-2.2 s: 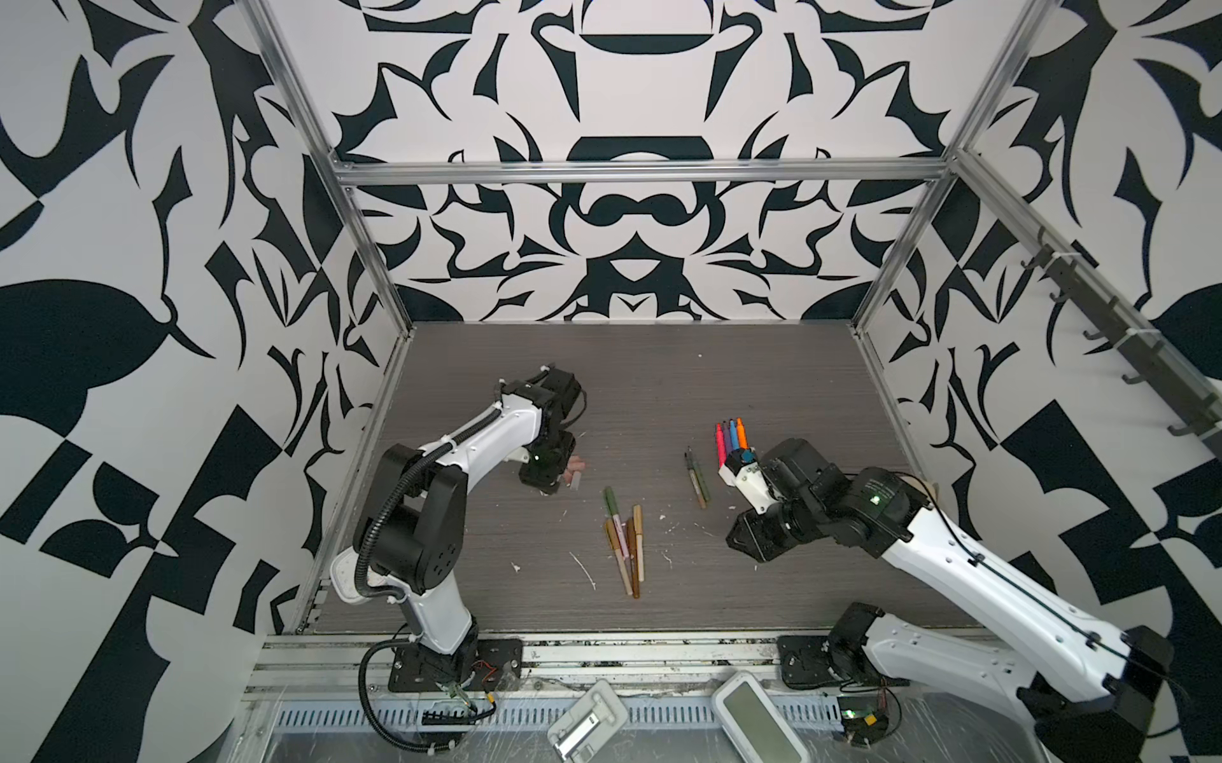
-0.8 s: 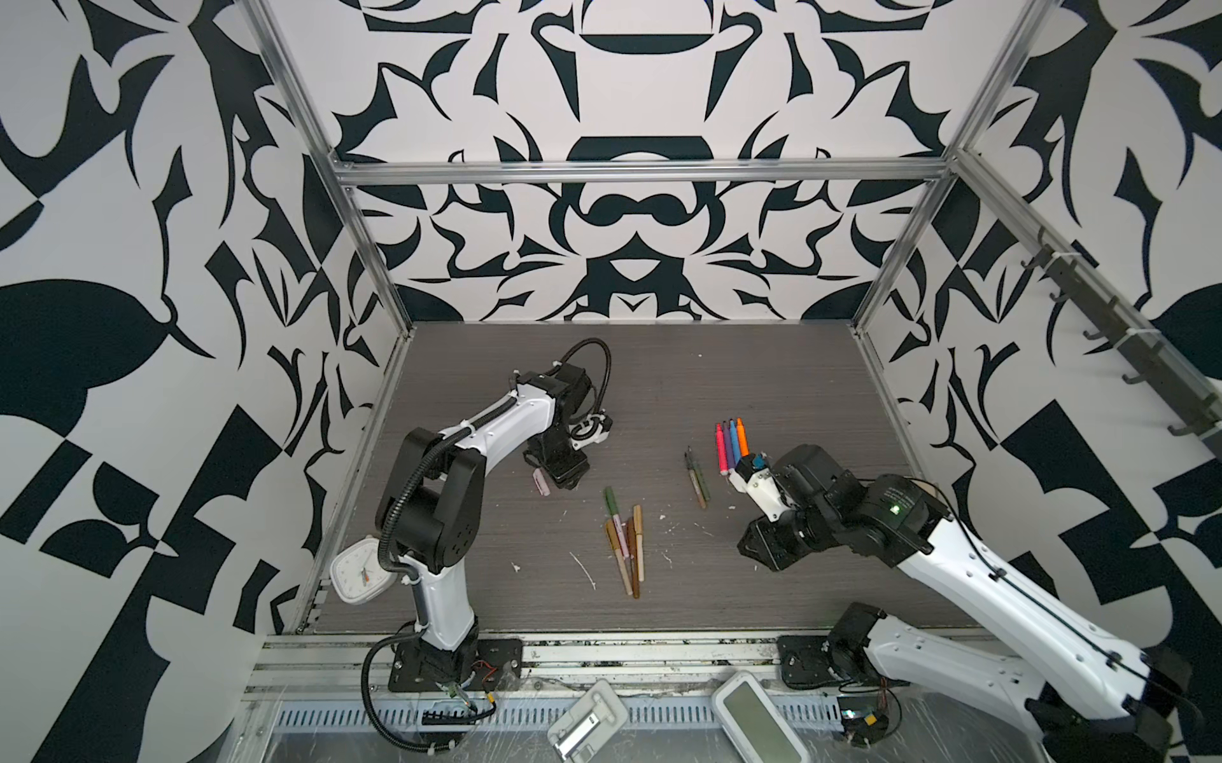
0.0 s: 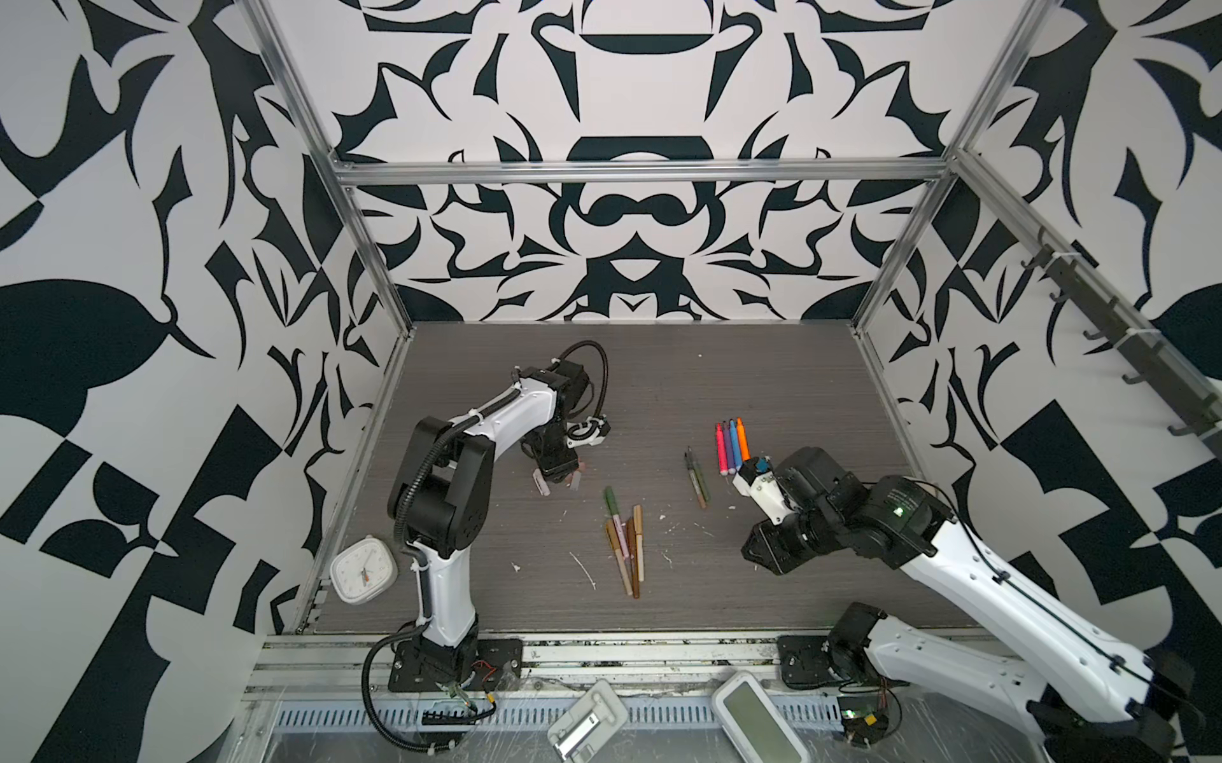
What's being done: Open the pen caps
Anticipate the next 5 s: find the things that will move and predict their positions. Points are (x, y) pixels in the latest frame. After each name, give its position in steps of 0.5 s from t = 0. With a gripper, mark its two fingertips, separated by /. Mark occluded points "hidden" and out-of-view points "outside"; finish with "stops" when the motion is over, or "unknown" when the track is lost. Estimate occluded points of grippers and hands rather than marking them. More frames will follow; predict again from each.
cream pen body: (640, 551) (640, 551) (640, 551) (640, 551) (640, 551) hidden hidden hidden hidden (661, 476) (656, 479)
tan pen cap: (638, 519) (638, 519) (638, 519) (638, 519) (638, 519) hidden hidden hidden hidden (654, 442) (651, 446)
robot's left gripper: (547, 456)/(559, 480) (552, 457)/(564, 481) (554, 447)/(568, 470) (554, 361)/(592, 365) (550, 414)/(581, 400) (552, 407)/(583, 393) (550, 405)/(580, 391) (550, 410)/(577, 391) (594, 416)/(615, 399) (630, 434)/(652, 418) (639, 443)/(661, 429)
robot's right gripper: (743, 554)/(750, 550) (743, 554)/(751, 550) (741, 554)/(749, 551) (699, 567)/(707, 564) (647, 578)/(655, 576) (631, 566)/(640, 565) (644, 568)/(652, 567) (652, 569)/(658, 568) (668, 500)/(671, 500) (660, 494)/(664, 494) (654, 488)/(657, 488)

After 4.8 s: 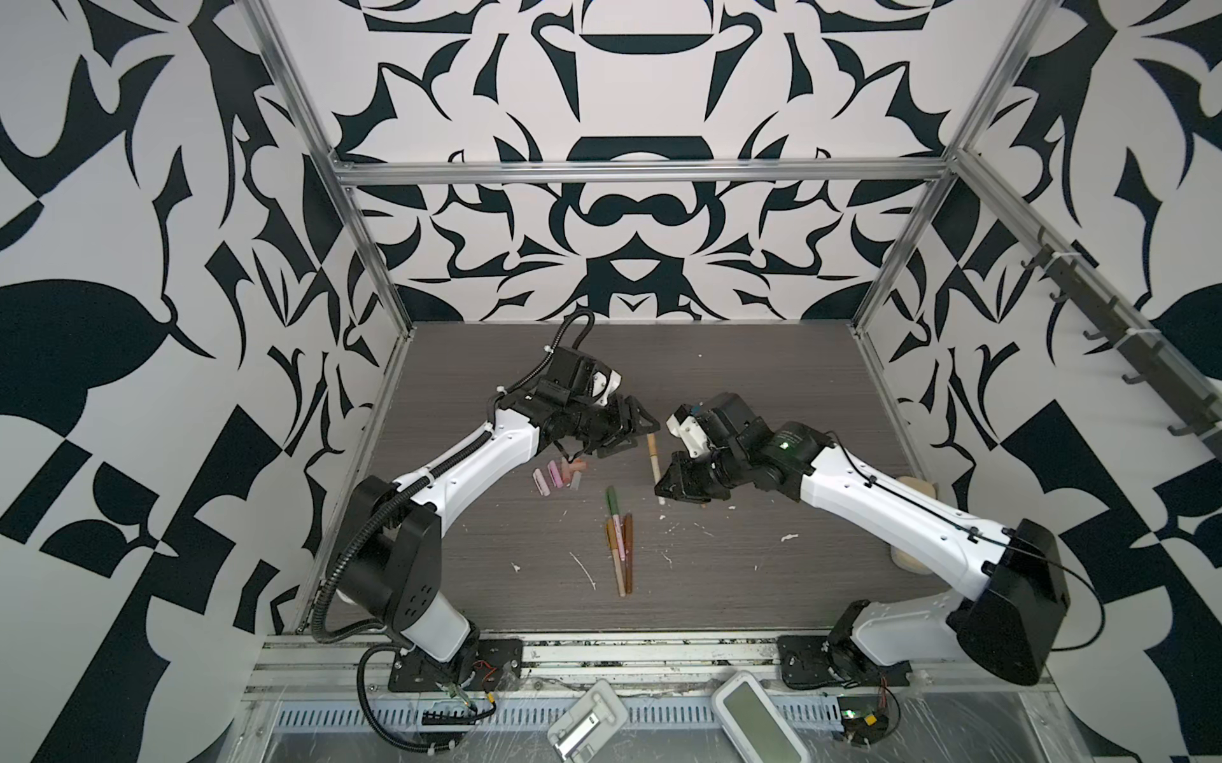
cream pen body: (657, 479) (656, 480) (655, 482) (655, 485) (681, 511) (678, 480) (681, 482) stops
tan pen cap: (651, 444) (651, 448) (648, 434) (640, 393) (570, 417) (516, 494) (526, 498) (535, 489) (541, 488) stops
robot's left gripper: (638, 443)/(660, 428) (656, 440)/(658, 439) (658, 439)/(661, 437) (641, 387)/(644, 384) (563, 420)/(568, 418) (513, 500)/(518, 498) (529, 500)/(533, 497) (541, 488)/(546, 486) (540, 488)/(549, 482) (535, 481)/(544, 477) (533, 473)/(542, 469)
robot's right gripper: (656, 491)/(660, 491) (652, 486)/(657, 487) (649, 473)/(659, 474) (646, 495)/(650, 495) (673, 515)/(677, 515) (671, 491)/(676, 491) stops

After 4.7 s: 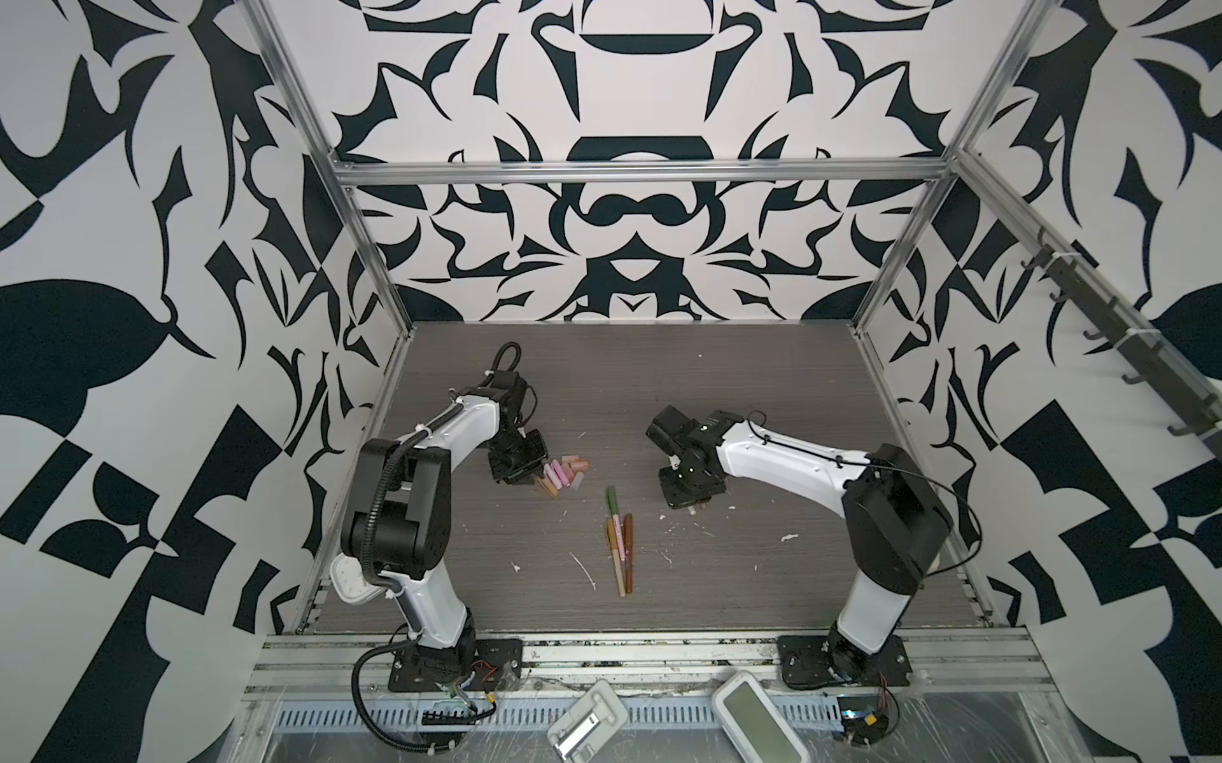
brown pen body: (628, 561) (628, 561) (628, 561) hidden hidden hidden hidden hidden (651, 499) (649, 493) (647, 488)
brown pen cap: (628, 526) (628, 526) (628, 526) hidden hidden hidden (659, 492) (651, 480) (645, 471) stops
robot's left gripper: (534, 481)/(543, 476) (534, 470)/(543, 465) (542, 463)/(549, 459) (551, 445)/(558, 440) (552, 451)/(558, 446) (551, 450)/(557, 445) (576, 460)/(590, 450) (625, 458)/(641, 448) (639, 469)/(653, 460) (645, 467)/(658, 460) (650, 464)/(654, 461)
robot's right gripper: (681, 499)/(685, 498) (684, 486)/(692, 483) (679, 482)/(690, 477) (636, 578)/(647, 574) (626, 579)/(639, 576) (638, 580)/(645, 578) (665, 531)/(669, 531) (654, 523)/(658, 523) (651, 514)/(655, 514) (651, 505)/(654, 505) (644, 500)/(647, 500)

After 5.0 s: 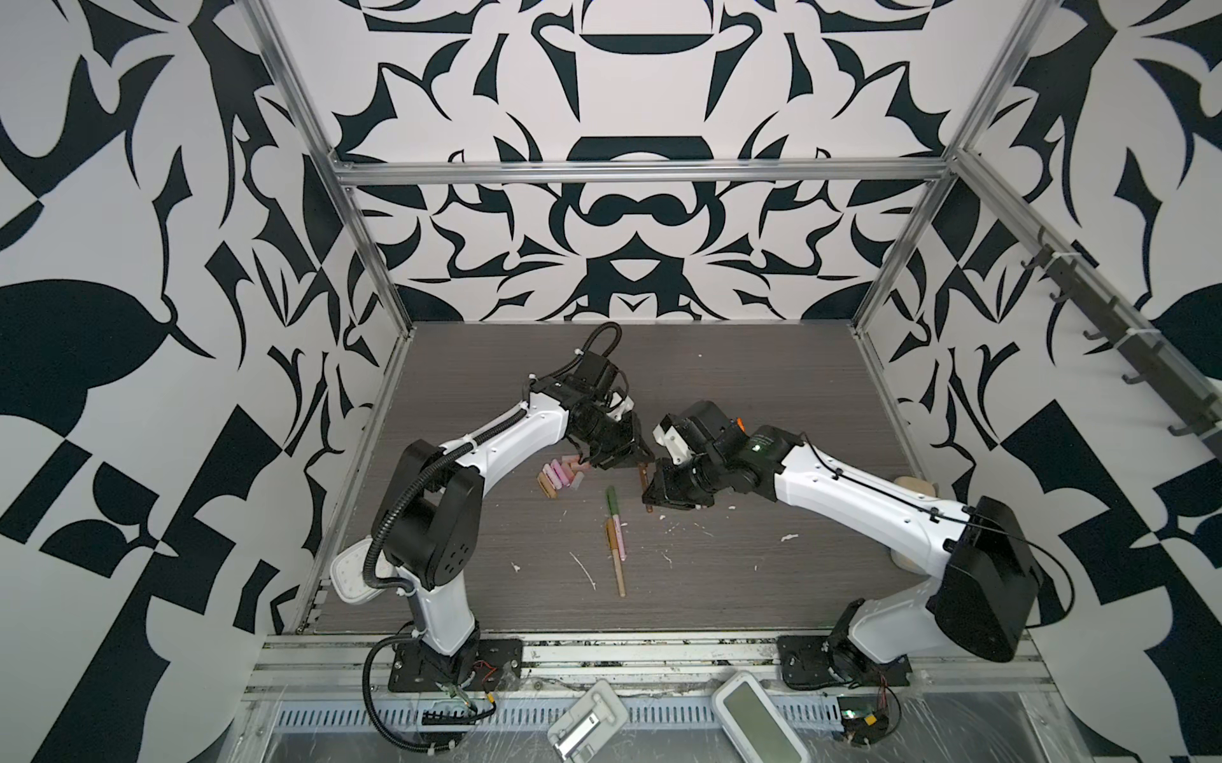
brown pen body: (647, 488) (646, 485) (661, 526) hidden hidden (685, 483) stops
brown pen cap: (644, 465) (642, 461) (570, 399) (541, 450) (531, 504) (523, 504) (527, 504) (530, 498) (538, 492) stops
robot's left gripper: (650, 464)/(654, 461) (650, 461)/(654, 459) (567, 383)/(571, 379) (538, 489)/(543, 486) (531, 508)/(536, 506) (526, 509)/(531, 506) (530, 507)/(535, 505) (532, 505)/(537, 502) (537, 498)/(545, 492) (540, 497)/(548, 490) (543, 482)/(551, 475)
robot's right gripper: (644, 500)/(647, 500) (637, 491)/(640, 491) (641, 546)/(645, 546) (666, 501)/(670, 502) (683, 493)/(687, 492) (685, 494)/(688, 493) (682, 495)/(692, 493) (681, 494)/(690, 492) (670, 496)/(679, 494) (652, 519)/(661, 515) (618, 578)/(631, 572)

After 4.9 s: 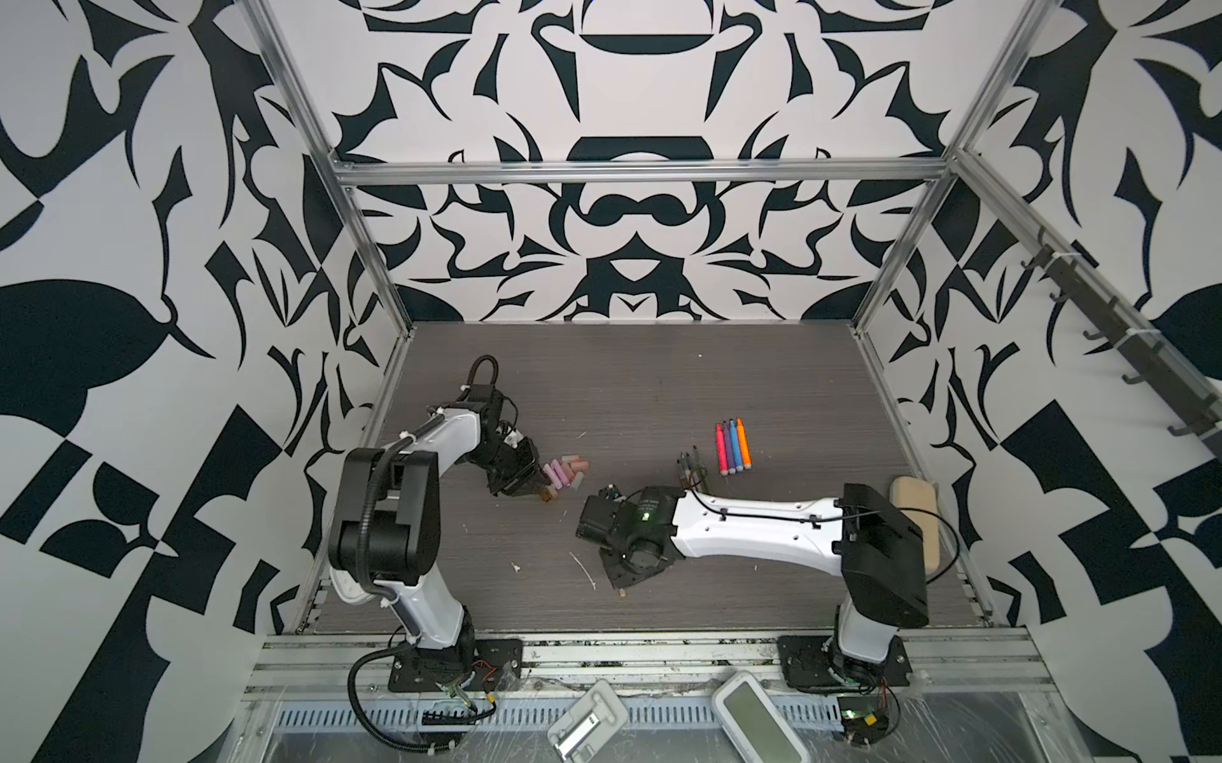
ochre pen body: (619, 567) hidden hidden (598, 544) (610, 528) (614, 514) (614, 502) (613, 494) (625, 524) (642, 534) hidden
ochre pen cap: hidden hidden hidden (584, 515) (596, 500) (605, 487) (606, 475) (602, 464) (572, 417) (551, 425) (540, 470)
robot's left gripper: (541, 489)/(550, 482) (543, 473)/(552, 466) (543, 474)/(552, 467) (565, 491)/(577, 480) (594, 497)/(605, 489) (610, 483)/(613, 480) (611, 481)/(614, 478) (600, 460)/(604, 456) (589, 438)/(593, 435) (550, 422)/(554, 420) (541, 465)/(545, 462)
robot's right gripper: (622, 571)/(635, 565) (618, 590)/(629, 586) (620, 589)/(623, 588) (603, 569)/(606, 568) (615, 536)/(618, 535) (620, 525)/(630, 523) (616, 516)/(618, 516) (607, 499)/(611, 499) (611, 508)/(614, 507) (645, 552)/(648, 551) (651, 531)/(655, 531)

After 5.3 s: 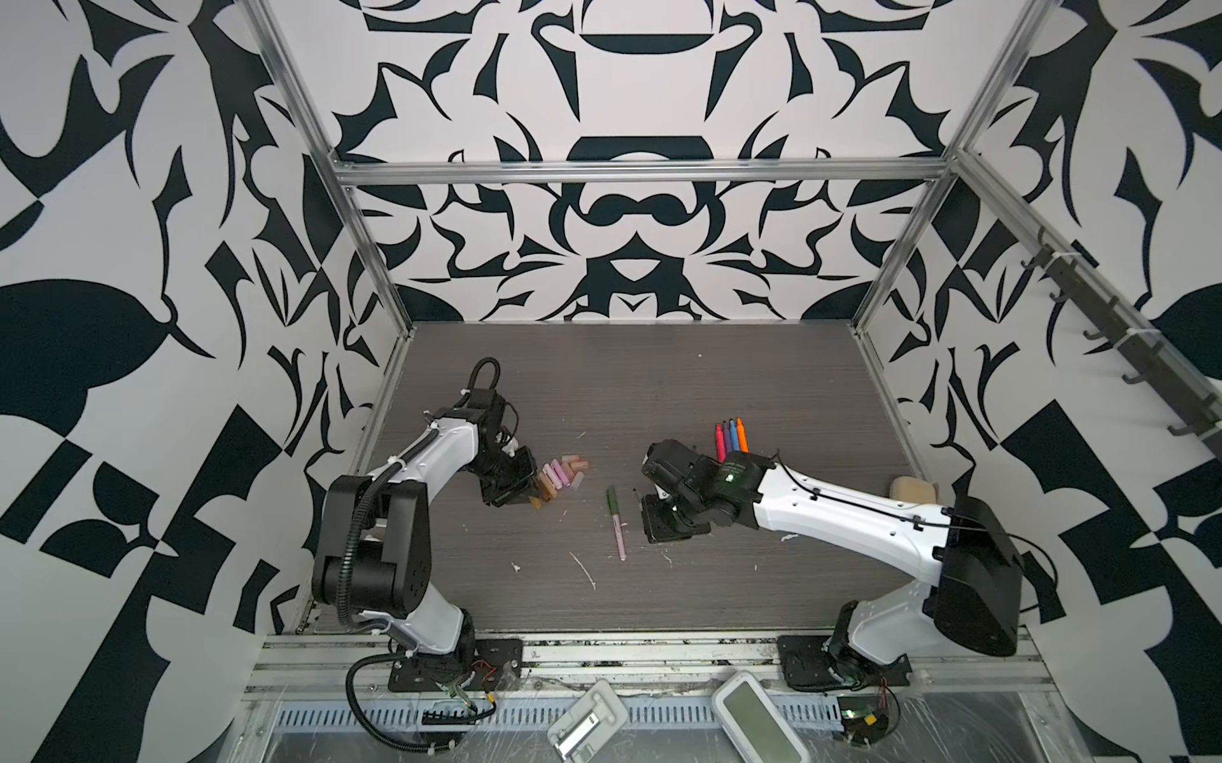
robot's left gripper: (535, 498)/(540, 496) (534, 507)/(538, 504) (533, 507)/(538, 504) (529, 503)/(535, 499) (529, 501)/(536, 496) (531, 495)/(538, 489) (534, 491)/(541, 485) (536, 493)/(545, 485) (534, 493)/(546, 483) (523, 469)/(536, 456) (519, 464)/(533, 452)
robot's right gripper: (647, 530)/(650, 529) (646, 531)/(649, 531) (647, 532)/(651, 532) (646, 531)/(650, 530) (643, 529)/(646, 529) (643, 529)/(646, 529) (643, 529)/(646, 529) (647, 511)/(650, 510) (665, 489)/(669, 489) (679, 491)/(682, 490) (676, 503)/(680, 502)

